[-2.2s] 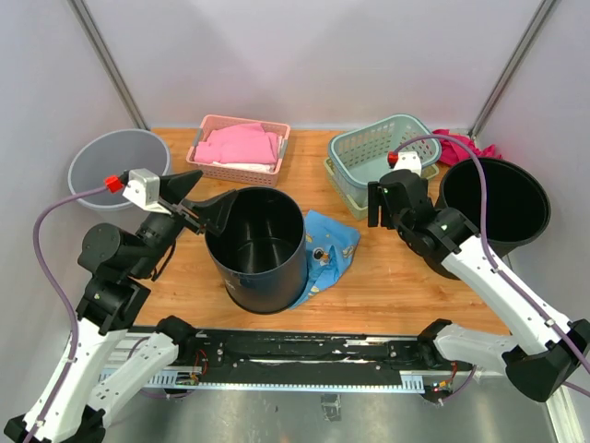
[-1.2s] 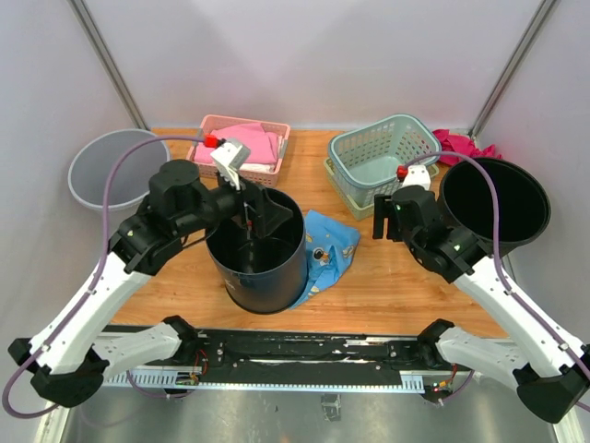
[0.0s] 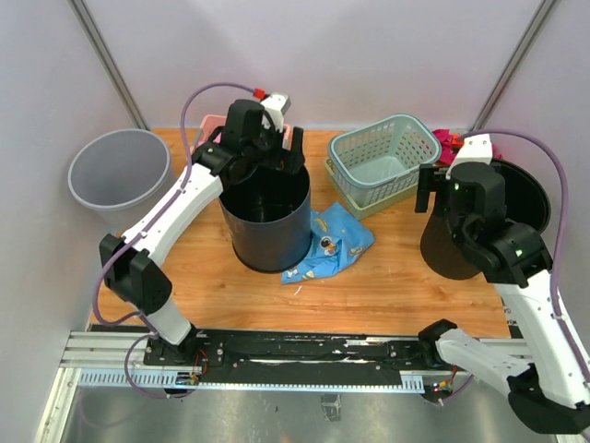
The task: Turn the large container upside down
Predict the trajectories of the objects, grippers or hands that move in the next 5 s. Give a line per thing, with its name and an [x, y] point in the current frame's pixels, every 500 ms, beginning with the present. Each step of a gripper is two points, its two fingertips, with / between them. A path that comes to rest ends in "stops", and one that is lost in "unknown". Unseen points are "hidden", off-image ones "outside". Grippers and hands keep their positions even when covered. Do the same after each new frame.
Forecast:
large black bin: [485, 216] [470, 222] [453, 228] [422, 237] [367, 250] [360, 261] [371, 264] [379, 260] [382, 254] [347, 283] [312, 311]
glossy dark blue bin: [265, 211] [265, 208] [264, 206] [257, 202] [240, 194] stops
blue printed cloth: [330, 245] [329, 244] [328, 243] [319, 241] [296, 236] [292, 234] [293, 234] [294, 235] stops
robot's left gripper: [274, 150]/[304, 160] [305, 125]/[335, 141] [318, 224]/[343, 248] [297, 226]/[325, 242] [289, 217]/[318, 230] [299, 235]/[326, 239] [310, 252]/[333, 252] [323, 233]/[346, 230] [332, 216]/[355, 213] [347, 176]/[367, 174] [394, 217]/[406, 220]
robot's right gripper: [425, 187]/[466, 187] [430, 202]/[459, 202] [436, 207]/[437, 207] [412, 208]/[414, 209] [384, 217]/[384, 218] [394, 237]/[407, 246] [405, 242]/[420, 249] [410, 230]/[426, 238] [412, 223]/[432, 235] [403, 219]/[414, 237] [397, 249]/[412, 267]

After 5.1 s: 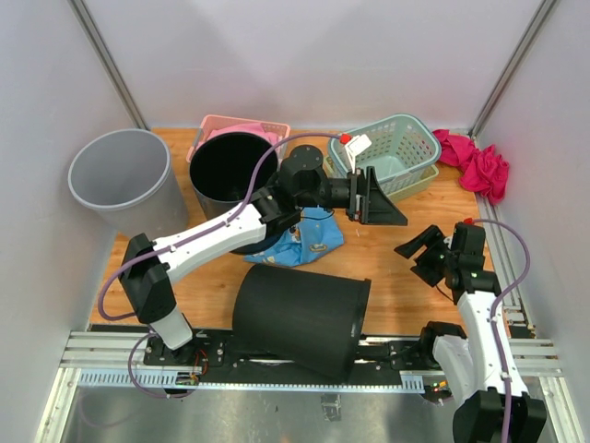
large black bin: [302, 319] [299, 313] [303, 299] [309, 283] [314, 273] [324, 262] [327, 251] [326, 238] [331, 234] [348, 247] [348, 247]
robot's left gripper: [395, 218]/[407, 221] [357, 206]/[379, 219] [278, 237]/[306, 244] [247, 253]/[275, 256] [244, 264]/[271, 263] [268, 257]/[290, 256] [275, 237]/[295, 232] [283, 202]/[304, 199] [345, 222]/[356, 229] [359, 232]/[370, 239] [305, 198]/[331, 202]
robot's right gripper: [397, 249]/[412, 267] [394, 238]/[411, 248] [382, 270]/[396, 275] [375, 285]/[385, 284] [372, 280]/[379, 281] [370, 273]/[372, 273] [369, 259]/[370, 259] [372, 250]/[372, 250] [371, 267]/[374, 274] [386, 284]/[395, 295] [421, 257]/[442, 271]

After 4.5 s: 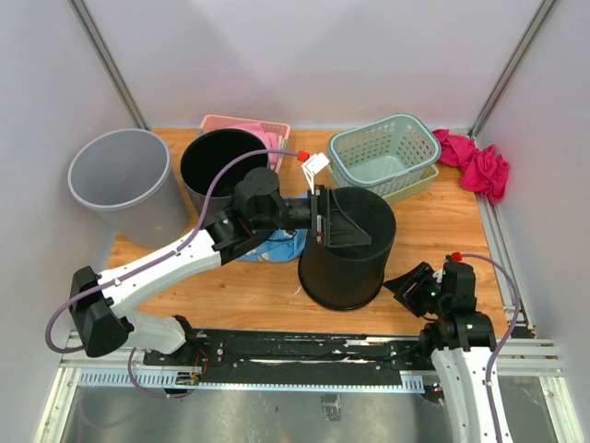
large black bin: [348, 247] [348, 247] [398, 248] [416, 249] [434, 249] [454, 249] [468, 247] [481, 246] stops
teal perforated basket: [383, 159] [383, 159] [383, 159] [383, 159] [383, 159] [383, 159] [383, 159] [383, 159] [369, 178] [349, 204] [329, 231]
robot's left gripper: [359, 232]/[370, 239] [305, 199]/[331, 202] [362, 229]/[386, 235] [403, 220]/[424, 229] [316, 173]/[344, 182] [295, 186]/[326, 193] [293, 191]/[323, 198] [286, 201]/[315, 211] [282, 203]/[310, 213] [288, 203]/[316, 214] [266, 173]/[294, 185]
robot's right gripper: [386, 284]/[395, 295] [422, 256]/[443, 270] [448, 222]/[472, 236] [473, 222]/[506, 232] [399, 222]/[424, 220] [377, 230]/[409, 223] [386, 212]/[420, 207] [335, 176]/[364, 162] [340, 171]/[343, 169] [347, 142]/[352, 139] [336, 220]/[338, 219]

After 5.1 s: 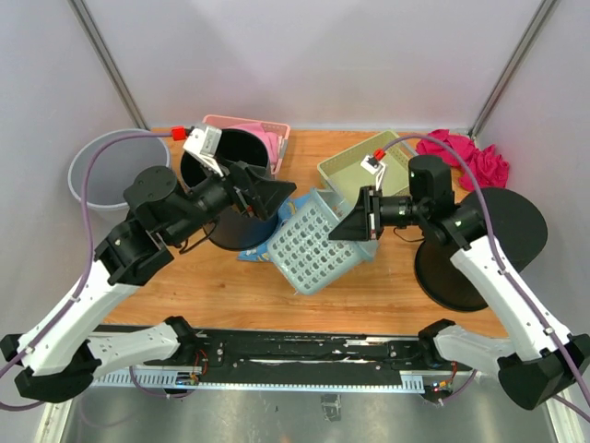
large black bin: [482, 247] [485, 248] [490, 248] [493, 249] stops
teal perforated basket: [321, 241] [304, 256] [306, 264] [295, 272] [275, 275] [263, 280] [280, 286] [281, 283] [261, 286] [243, 287] [264, 287]
robot's left gripper: [267, 170]/[295, 182] [277, 173]/[307, 181] [284, 175]/[313, 183] [286, 172]/[315, 180] [250, 132]/[280, 141] [257, 138]/[288, 146] [264, 146]/[295, 155] [268, 150]/[299, 160] [239, 118]/[270, 127] [248, 126]/[279, 135] [268, 142]/[299, 152]
robot's right gripper: [330, 235]/[331, 234] [318, 237]/[318, 239] [348, 235]/[347, 238] [336, 244]/[336, 246] [291, 247]/[290, 248] [282, 253]/[282, 256] [327, 251]/[327, 254] [306, 256]/[306, 258] [249, 260]/[249, 261] [276, 258]/[275, 260] [324, 261]/[323, 262]

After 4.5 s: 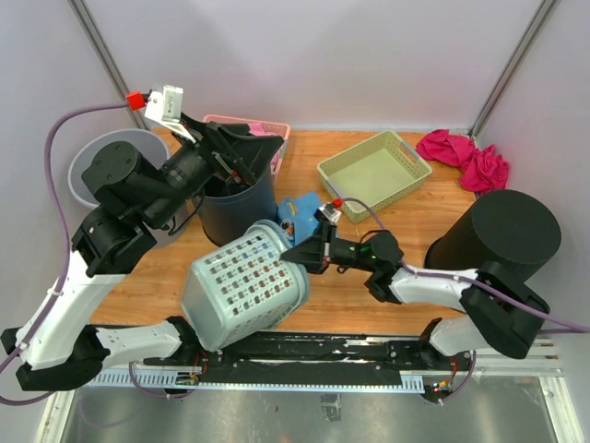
teal perforated basket: [245, 285] [265, 287] [285, 289] [296, 290] [305, 288] [331, 284] [356, 279] [377, 274] stops
light green shallow basket: [373, 174] [373, 174] [373, 174] [373, 174] [373, 174] [373, 174] [373, 174] [373, 174] [356, 161] [325, 137] [306, 132]
robot's left gripper: [249, 126]/[280, 135] [269, 143]/[300, 153] [283, 170]/[312, 179] [258, 222]/[288, 228] [247, 276]/[279, 275] [288, 275]/[317, 274] [328, 242]/[356, 248] [267, 205]/[299, 210] [262, 207]/[295, 212] [265, 205]/[298, 210] [263, 202]/[296, 205]
robot's right gripper: [280, 258]/[279, 260] [326, 260]/[325, 262] [346, 261]/[362, 267] [366, 243]/[390, 244] [375, 231]/[403, 230] [385, 228]/[415, 226] [368, 188]/[396, 184] [331, 179]/[353, 174] [331, 188]/[333, 187] [318, 123]/[319, 123] [306, 112]/[306, 113]

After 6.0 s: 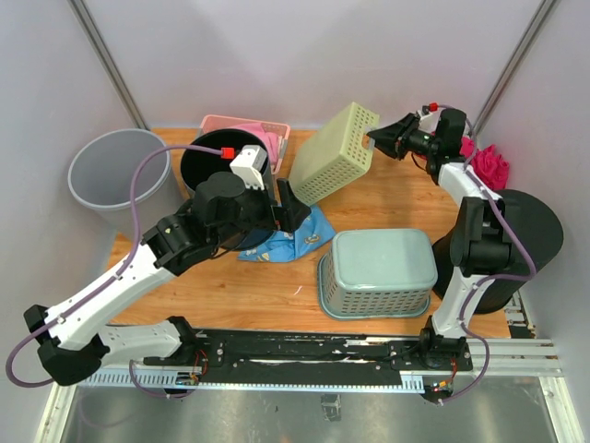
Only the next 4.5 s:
teal perforated basket: [377, 274] [377, 274] [377, 274] [377, 274] [377, 274] [377, 274] [377, 274] [377, 270] [376, 249] [364, 212]
light green shallow basket: [333, 154] [344, 164] [354, 175] [366, 181] [387, 180] [404, 178] [404, 178] [404, 178] [401, 175] [390, 159]
robot's left gripper: [277, 203]/[309, 207] [284, 204]/[315, 210] [280, 198]/[313, 203] [258, 199]/[290, 199] [276, 210]/[308, 214] [299, 225]/[329, 236] [301, 211]/[332, 218] [333, 222]/[362, 229] [335, 225]/[363, 232] [348, 234]/[374, 240]
robot's right gripper: [368, 134]/[368, 140] [385, 139]/[400, 152] [359, 144]/[381, 147] [293, 180]/[311, 176] [344, 170]/[367, 167] [375, 181]/[403, 178] [381, 283]/[402, 273] [390, 316]/[414, 311] [385, 266]/[413, 264] [389, 206]/[421, 206]

